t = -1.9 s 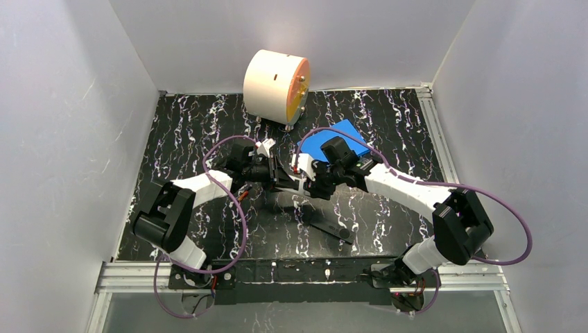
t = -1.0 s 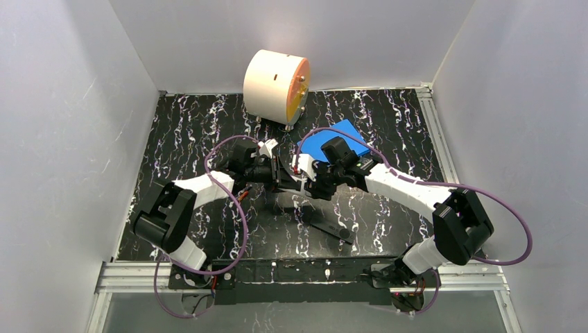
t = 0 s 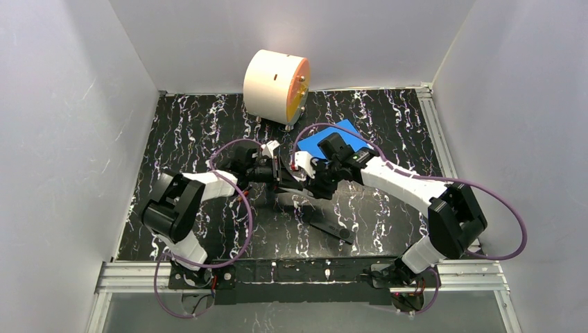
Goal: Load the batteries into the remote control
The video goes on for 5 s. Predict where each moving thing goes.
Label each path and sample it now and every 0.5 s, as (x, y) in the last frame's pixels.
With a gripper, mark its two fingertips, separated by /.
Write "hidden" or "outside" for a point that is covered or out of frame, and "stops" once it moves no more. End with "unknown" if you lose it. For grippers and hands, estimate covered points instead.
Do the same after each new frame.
white remote control: (298, 186) (294, 182) (293, 184) (290, 189) stops
white battery cover: (306, 190) hidden (350, 198) (350, 198) hidden hidden hidden hidden hidden hidden hidden
robot's left gripper: (302, 189)/(303, 187) (300, 185)/(301, 184) (297, 182)/(298, 181) (293, 190)/(294, 189) (290, 193)/(291, 192) (288, 195)/(290, 194) (289, 194)/(290, 193) (290, 194)/(291, 193) (293, 192)/(294, 191) stops
robot's right gripper: (313, 198)/(316, 183) (308, 192)/(310, 176) (305, 185)/(311, 169) (331, 179)/(351, 169) (344, 202)/(359, 186) (344, 210)/(355, 195) (347, 208)/(354, 197) (332, 200)/(338, 187) (314, 206)/(318, 193) (307, 203)/(310, 190) (306, 203)/(309, 189)

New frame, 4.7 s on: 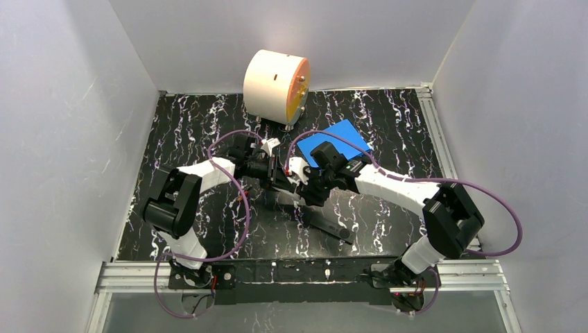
white remote control: (288, 189) (288, 189) (287, 187) (287, 186) (287, 184) (287, 183) (287, 181) (286, 177) (285, 174) (283, 182) (280, 193)
robot's left gripper: (293, 191)/(294, 190) (294, 191)/(295, 190) (294, 192)/(295, 191) (294, 190)/(295, 189) (294, 189)/(295, 188) (295, 188)/(297, 187) (296, 188)/(297, 187) (295, 180)/(296, 179) (295, 177)/(296, 176) (288, 184)/(290, 183) (282, 192)/(284, 191)
robot's right gripper: (306, 203)/(309, 190) (306, 203)/(309, 189) (305, 203)/(309, 189) (304, 199)/(308, 187) (303, 199)/(308, 187) (304, 199)/(308, 186) (304, 199)/(309, 186) (304, 192)/(310, 177) (302, 190)/(309, 173) (306, 173)/(323, 166) (308, 171)/(319, 174)

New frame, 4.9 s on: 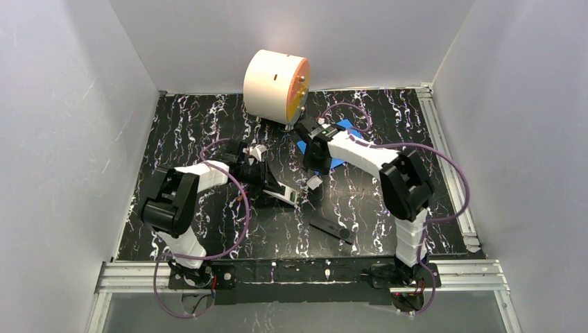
white remote control: (280, 193) (276, 193) (273, 192) (275, 188) (279, 172) (285, 147) (283, 138) (282, 134) stops
white battery cover: (314, 182) (314, 182) (315, 182) (313, 181) (311, 157) (294, 132) (297, 125) (300, 122) (294, 127) stops
robot's left gripper: (282, 194)/(284, 192) (277, 194)/(279, 192) (276, 194)/(278, 193) (276, 194)/(278, 193) (281, 174)/(283, 173) (288, 149)/(289, 147) (285, 137)/(285, 135) stops
robot's right gripper: (308, 170)/(320, 173) (309, 173)/(318, 177) (310, 177)/(316, 180) (313, 178)/(313, 178) (308, 151)/(308, 151) (293, 122)/(293, 122) (301, 112)/(301, 112) (300, 117)/(300, 117) (298, 122)/(298, 122) stops

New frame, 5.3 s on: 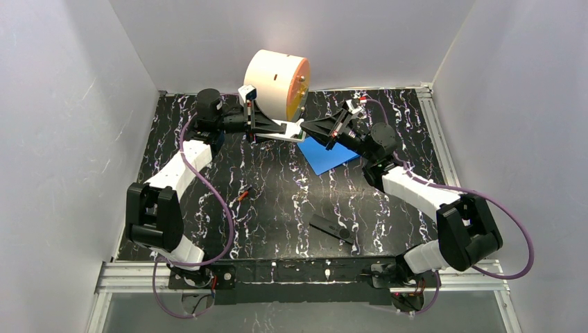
white battery cover: (295, 128) (295, 129) (295, 130) (296, 131) (297, 131) (296, 131) (296, 131) (296, 129) (298, 128) (302, 131) (302, 139)
robot's right gripper: (301, 124)/(301, 124) (302, 124)/(302, 124) (304, 124)/(303, 127) (308, 123)/(307, 128) (310, 121)/(308, 134) (297, 120)/(298, 132) (297, 125)/(297, 129) (296, 125)/(296, 128) (293, 121)/(293, 125) (304, 111)/(303, 123) (305, 128)/(306, 133)

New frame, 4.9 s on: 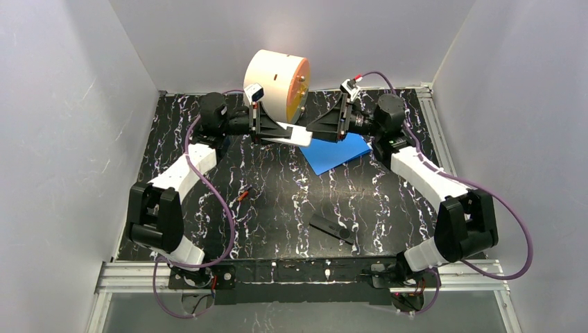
white remote control: (287, 134) (285, 141) (282, 144) (270, 155) (266, 160) stops
black remote control: (332, 229) (332, 229) (332, 229) (332, 229) (332, 229) (332, 229) (332, 229) (332, 229) (332, 229) (331, 228) (315, 173)
robot's left gripper: (290, 137)/(290, 135) (289, 144)/(289, 142) (270, 147)/(276, 134) (224, 178)/(246, 167) (222, 184)/(245, 173) (223, 187)/(245, 177) (219, 188)/(242, 179) (223, 183)/(245, 174) (222, 181)/(245, 171) (223, 180)/(245, 171) (241, 177)/(258, 166)
robot's right gripper: (307, 126)/(307, 133) (291, 143)/(291, 145) (291, 143)/(292, 145) (268, 161)/(271, 162) (266, 160)/(275, 166) (267, 162)/(279, 167) (288, 166)/(309, 164) (315, 231)/(332, 213) (321, 235)/(331, 218) (322, 228)/(327, 221) (302, 174)/(311, 170)

